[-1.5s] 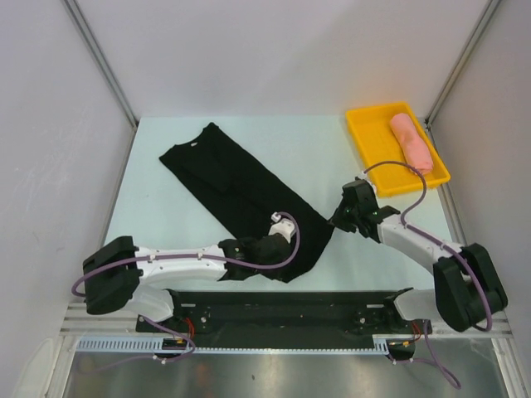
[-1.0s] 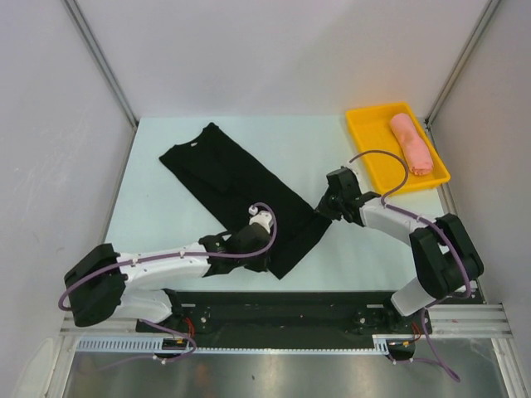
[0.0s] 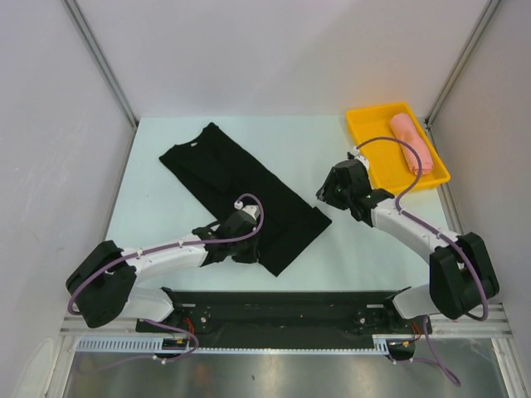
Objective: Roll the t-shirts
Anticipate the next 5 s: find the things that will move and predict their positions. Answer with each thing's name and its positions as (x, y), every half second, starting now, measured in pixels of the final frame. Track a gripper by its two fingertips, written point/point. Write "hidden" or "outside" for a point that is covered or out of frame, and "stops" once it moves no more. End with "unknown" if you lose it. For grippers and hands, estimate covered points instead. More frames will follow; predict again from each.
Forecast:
robot's left gripper: (259, 258)/(259, 258) (257, 260)/(257, 260) (256, 243)/(264, 244) (295, 235)/(295, 235) (293, 233)/(293, 233) (293, 234)/(293, 234) (290, 228)/(294, 228) (271, 255)/(273, 255) (266, 256)/(270, 257) (262, 252)/(269, 253) (272, 261)/(285, 266)
robot's right gripper: (318, 194)/(327, 198) (299, 222)/(303, 223) (307, 213)/(313, 214) (315, 211)/(319, 212) (305, 225)/(308, 226) (307, 231)/(310, 232) (315, 216)/(318, 218) (318, 219)/(320, 220) (312, 215)/(315, 217) (296, 236)/(299, 236) (303, 220)/(309, 221)

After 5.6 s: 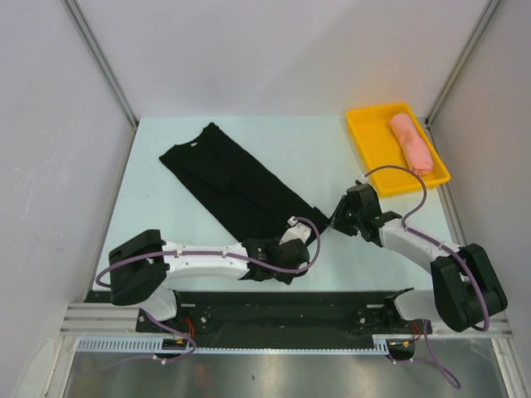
black t-shirt: (245, 196) (245, 196) (245, 196) (245, 196) (249, 201) stops
robot's left gripper: (279, 265)/(291, 272) (275, 266)/(287, 274) (274, 268)/(286, 276) (277, 271)/(280, 273) (293, 278)/(293, 278) (293, 279)/(293, 279) (286, 274)/(286, 274) (281, 269)/(281, 269) (279, 267)/(279, 267) stops
robot's right gripper: (327, 223)/(333, 226) (325, 225)/(330, 228) (325, 224)/(330, 226) (326, 221)/(328, 222) (340, 223)/(340, 223) (338, 220)/(338, 220) (329, 215)/(329, 215) (322, 211)/(328, 213) (320, 207)/(324, 208) (307, 233)/(309, 233) (305, 230)/(308, 230)

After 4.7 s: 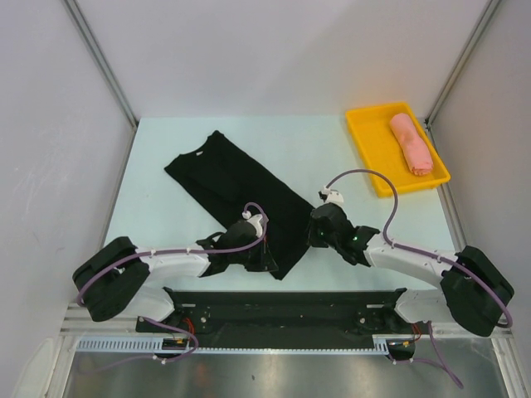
robot's left gripper: (277, 267)/(277, 267) (274, 268)/(276, 268) (272, 261)/(278, 262) (289, 245)/(295, 246) (294, 251)/(296, 251) (293, 249)/(293, 249) (292, 248)/(292, 248) (291, 248)/(291, 248) (291, 248)/(291, 248) (285, 246)/(290, 247) (278, 261)/(284, 263)
robot's right gripper: (305, 235)/(308, 235) (305, 228)/(307, 228) (303, 229)/(305, 229) (301, 227)/(303, 227) (302, 227)/(303, 227) (310, 218)/(314, 219) (319, 224)/(323, 224) (318, 219)/(323, 220) (317, 213)/(322, 214) (319, 215)/(323, 216) (321, 217)/(324, 217)

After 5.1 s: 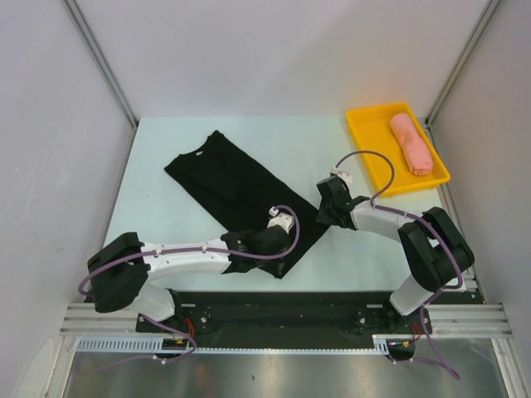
black t-shirt: (249, 201) (249, 201) (249, 201) (249, 201) (249, 201) (250, 203) (251, 203) (251, 203) (252, 204) (259, 208) (268, 214)
robot's left gripper: (276, 262)/(282, 264) (273, 265)/(273, 265) (272, 264)/(272, 264) (273, 264)/(273, 264) (272, 263)/(272, 263) (277, 248)/(286, 253) (291, 264)/(299, 271) (286, 265)/(296, 273) (282, 265)/(293, 274) (290, 270)/(290, 270) (309, 287)/(309, 287)
robot's right gripper: (321, 217)/(324, 217) (320, 217)/(327, 218) (325, 210)/(343, 216) (317, 215)/(333, 224) (324, 218)/(326, 219) (331, 223)/(331, 223) (332, 224)/(332, 224) (332, 224)/(332, 224) (332, 224)/(332, 224) (338, 227)/(338, 227) (354, 235)/(354, 235)

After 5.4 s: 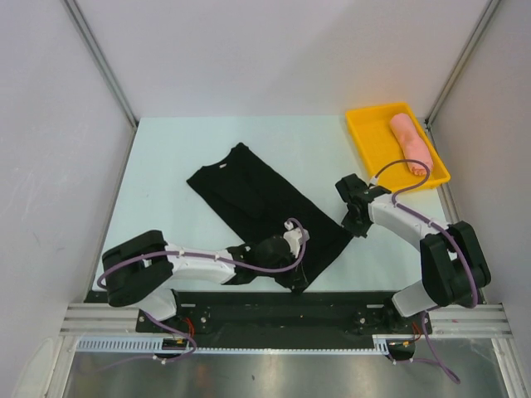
robot's left gripper: (307, 284)/(307, 284) (302, 286)/(302, 286) (300, 284)/(300, 284) (298, 281)/(298, 281) (295, 281)/(297, 281) (291, 266)/(299, 267) (289, 264)/(296, 266) (290, 270)/(290, 270) (290, 269)/(290, 269) (290, 262)/(292, 263) (309, 257)/(320, 266)
robot's right gripper: (353, 233)/(353, 233) (341, 220)/(357, 228) (335, 243)/(343, 246) (320, 258)/(327, 260) (317, 256)/(321, 257) (314, 253)/(318, 254) (311, 250)/(316, 252) (313, 246)/(321, 249) (337, 230)/(341, 232) (341, 236)/(345, 238) (340, 235)/(344, 237)

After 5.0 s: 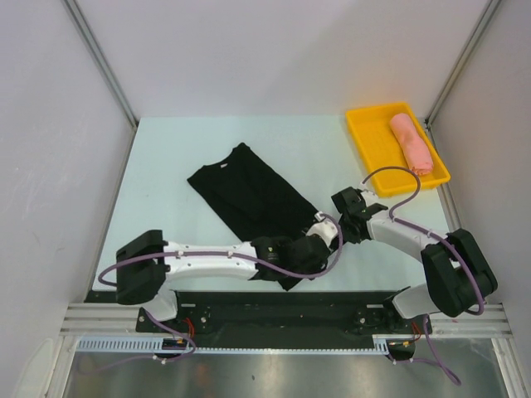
robot's left gripper: (308, 256)/(319, 265) (306, 259)/(318, 270) (308, 262)/(311, 264) (316, 270)/(316, 270) (320, 276)/(320, 276) (319, 275)/(321, 276) (308, 269)/(319, 277) (298, 274)/(310, 286) (300, 278)/(301, 279) (297, 279)/(297, 279) (296, 281)/(297, 281)
robot's right gripper: (340, 235)/(344, 237) (340, 235)/(344, 237) (331, 228)/(352, 238) (340, 221)/(360, 233) (333, 249)/(352, 260) (338, 252)/(341, 254) (339, 252)/(339, 252) (339, 252)/(339, 252) (339, 249)/(341, 250) (337, 232)/(350, 241) (329, 244)/(333, 246)

